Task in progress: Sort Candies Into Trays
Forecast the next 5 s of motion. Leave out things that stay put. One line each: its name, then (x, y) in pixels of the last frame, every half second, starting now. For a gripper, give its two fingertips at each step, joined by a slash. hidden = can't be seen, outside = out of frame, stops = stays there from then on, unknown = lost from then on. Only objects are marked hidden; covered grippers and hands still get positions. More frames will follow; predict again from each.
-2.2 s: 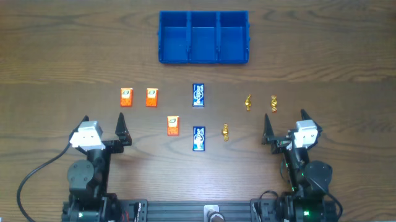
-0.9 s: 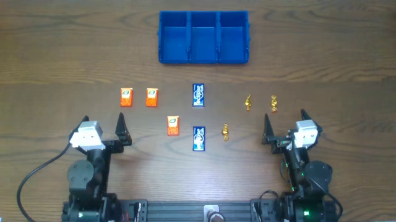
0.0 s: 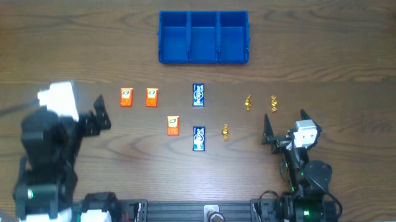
orange Tic Tac packet: (126, 97) hidden hidden hidden hidden hidden hidden hidden hidden (177, 49) (177, 49)
robot's left gripper: (67, 89)/(107, 89) (110, 87)/(139, 90) (120, 92)/(146, 95) (120, 91)/(139, 94) (126, 91)/(134, 92) (133, 47)/(143, 48) (173, 19)/(183, 19) (168, 25)/(189, 26) (136, 45)/(165, 47) (146, 87)/(168, 89) (146, 93)/(167, 94)

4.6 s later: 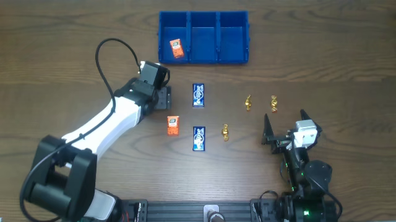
robot's left gripper: (147, 89)/(169, 91) (147, 94)/(168, 96) (153, 95)/(161, 96) (170, 32)/(181, 32) (172, 36)/(181, 36) (167, 32)/(188, 31) (166, 64)/(197, 66) (169, 119)/(193, 120) (169, 124)/(191, 123) (172, 124)/(186, 123) (176, 117)/(186, 116)

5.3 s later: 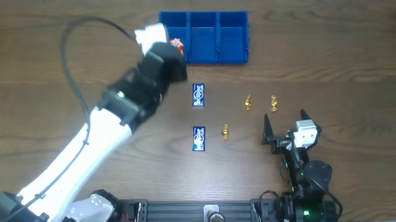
robot's left gripper: (172, 48)/(183, 46) (166, 26)/(176, 26) (164, 26)/(185, 26) outside (74, 104)/(114, 105) (95, 111)/(128, 113) stops
robot's right gripper: (267, 115)/(300, 110) (267, 115)/(300, 110) (267, 115)/(300, 110) (267, 115)/(300, 110) (267, 115)/(300, 110) (267, 115)/(300, 110) (267, 115)/(300, 110) (252, 117)/(281, 107) (196, 118)/(223, 109) (185, 146)/(212, 142) (186, 140)/(212, 139)

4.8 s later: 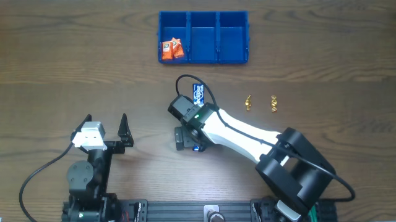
blue Eclipse gum packet: (199, 139) (199, 139) (197, 137) hidden hidden (204, 47) (204, 47) hidden hidden hidden (204, 47)
robot's right gripper: (183, 142)/(211, 139) (194, 139)/(206, 139) (193, 132)/(201, 131) (199, 22)/(209, 22) (201, 24)/(209, 24) (191, 27)/(215, 26) (183, 75)/(208, 73) (187, 100)/(208, 100) (195, 99)/(202, 99) (195, 56)/(205, 56) (202, 23)/(211, 23)

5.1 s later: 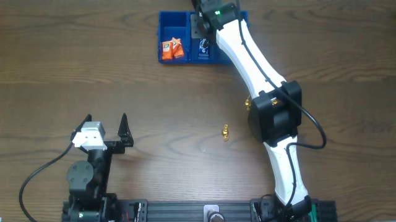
gold-wrapped candy: (225, 132) (225, 132) (225, 132) hidden hidden hidden hidden hidden (230, 50) hidden hidden
robot's right gripper: (202, 28)/(210, 28) (194, 30)/(211, 29) (202, 56)/(231, 52) (221, 135)/(243, 135) (216, 132)/(234, 132) (221, 131)/(226, 131) (230, 70)/(236, 70) (235, 22)/(240, 23) (226, 28)/(246, 29) (243, 73)/(267, 74) (240, 99)/(259, 100)

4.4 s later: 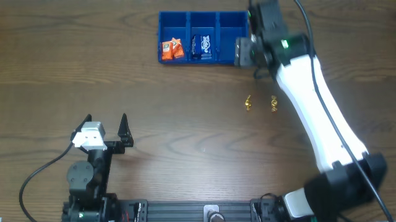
gold-wrapped candy: (248, 103) hidden hidden hidden hidden hidden (226, 51) (232, 54) stops
robot's right gripper: (241, 54)/(266, 54) (240, 99)/(260, 100) (240, 99)/(258, 100) (244, 101)/(252, 102) (236, 83)/(241, 83) (234, 23)/(239, 24) (224, 31)/(244, 32) (269, 64)/(292, 66) (271, 97)/(290, 99) (266, 100)/(284, 102) (268, 101)/(283, 102)

